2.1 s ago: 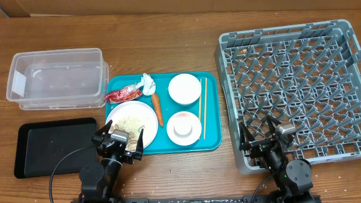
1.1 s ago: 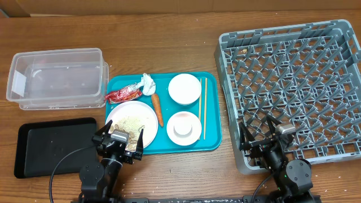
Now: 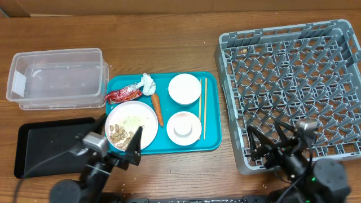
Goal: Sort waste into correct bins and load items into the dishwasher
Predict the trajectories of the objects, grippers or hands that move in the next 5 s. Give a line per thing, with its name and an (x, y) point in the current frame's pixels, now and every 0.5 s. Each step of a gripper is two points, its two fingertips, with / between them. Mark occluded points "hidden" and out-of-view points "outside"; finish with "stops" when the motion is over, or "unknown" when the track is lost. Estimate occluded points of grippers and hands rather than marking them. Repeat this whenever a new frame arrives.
pink bowl: (184, 128) (184, 128) (184, 128) (184, 128) (184, 128) (183, 122) (184, 121) (184, 121) (183, 123) stops
robot's left gripper: (106, 114)/(139, 126) (97, 95)/(132, 100) (78, 88)/(118, 90) stops
robot's right gripper: (249, 128)/(274, 122) (227, 110)/(252, 104) (175, 131)/(200, 122) (175, 131)/(197, 125) (176, 134)/(194, 128) (187, 116)/(203, 111) (205, 108)/(226, 104) (179, 128)/(193, 122) (172, 128)/(193, 120) (173, 130)/(192, 122) (175, 129)/(192, 123)

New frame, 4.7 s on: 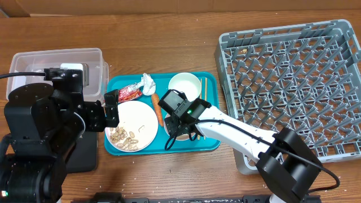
pink bowl: (181, 124) (181, 124) (181, 124) (181, 124) (181, 124) (181, 124) (181, 124) (181, 124) (183, 125) (217, 100) (277, 64)
robot's right gripper: (173, 129)/(190, 122) (173, 125)/(190, 118) (192, 99)/(211, 95) (241, 86)/(260, 89) (245, 84)/(263, 88) (247, 87)/(265, 90) (247, 89)/(272, 95) (196, 126)/(213, 122) (195, 127)/(197, 127) (225, 103)/(225, 103) (312, 76)/(312, 76)

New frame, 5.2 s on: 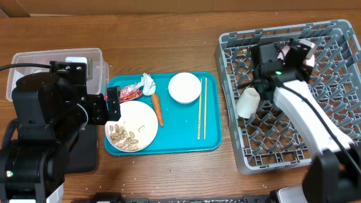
pink bowl: (297, 58) (296, 61) (281, 65) (267, 69) (267, 69) (267, 69) (267, 69) hidden (267, 69) stops
white bowl: (184, 88) (184, 88) (184, 88) (184, 88) (185, 87) (185, 87) (192, 86) (290, 42) (338, 56) (331, 61) (323, 63)
robot's left gripper: (80, 87)/(119, 89) (84, 84)/(121, 85) (90, 81)/(125, 82) (98, 81)/(130, 80) (105, 84)/(134, 83) (110, 88)/(138, 87) (112, 91)/(139, 89) stops
robot's right gripper: (310, 71)/(310, 71) (304, 69)/(304, 69) (273, 75)/(294, 71) (196, 76)/(216, 74) (191, 91)/(205, 95) (199, 91)/(203, 93) (212, 88)/(212, 88) (325, 60)/(325, 61) (339, 65)/(339, 65) (333, 70)/(333, 70) (320, 67)/(324, 67)

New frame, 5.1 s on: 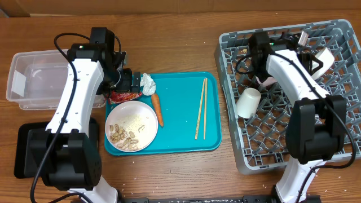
white bowl: (321, 63) (328, 72) (327, 73) (328, 72) (327, 71) (333, 61) (337, 53) (324, 61) (311, 62) (304, 63) (298, 63)
robot's right gripper: (310, 67)/(322, 67) (278, 65)/(301, 64) (304, 51)/(329, 70) (339, 73)/(346, 90) (341, 89)/(341, 89) (335, 69)/(335, 69) (342, 60)/(342, 60) (327, 67)/(327, 67) (320, 65)/(321, 65) (327, 63)/(327, 63) (308, 67)/(317, 65)

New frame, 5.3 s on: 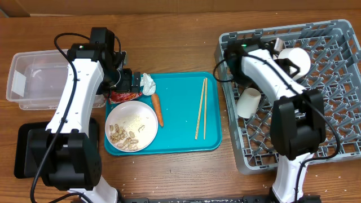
wooden chopstick: (200, 109) (200, 109) (200, 109) (190, 102) (178, 92) (141, 86) (130, 83) stops
wooden chopstick: (205, 109) (205, 109) (205, 109) (206, 111) (208, 114) (208, 115) (208, 115) (207, 116) (222, 84) (190, 78) (169, 77)
robot's right gripper: (285, 73)/(297, 71) (226, 76)/(242, 78) (194, 119)/(203, 120) (199, 127)/(203, 128) (202, 127)/(202, 127) (214, 93)/(217, 93) (203, 111)/(210, 111) (206, 118)/(207, 118) (218, 89)/(218, 89) (232, 72)/(240, 70) (226, 72)/(237, 71)

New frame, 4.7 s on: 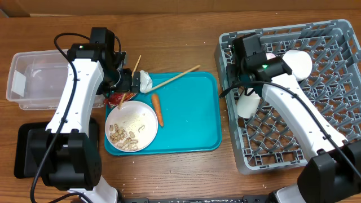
wooden chopstick: (172, 80) (166, 75) (166, 74) (166, 74) (167, 74) (172, 72) (177, 70) (210, 65) (245, 57) hidden hidden
orange carrot: (157, 109) (157, 109) (157, 109) (157, 109) (158, 110) (161, 111) (165, 113) stops
robot's left gripper: (111, 91)/(139, 89) (111, 91)/(139, 89) (114, 96)/(140, 92) (58, 89)/(95, 78) (45, 102)/(87, 92) (46, 99)/(87, 89) (49, 95)/(89, 84) (53, 91)/(91, 80) (58, 88)/(94, 77) stops
robot's right gripper: (234, 75)/(242, 74) (213, 76)/(223, 76) (186, 78)/(197, 79) (159, 76)/(171, 81) (157, 77)/(164, 86) (157, 83)/(159, 85) (168, 88)/(168, 88) (210, 87)/(211, 87) (246, 76)/(247, 76) (231, 84)/(240, 82) (144, 62)/(152, 62)

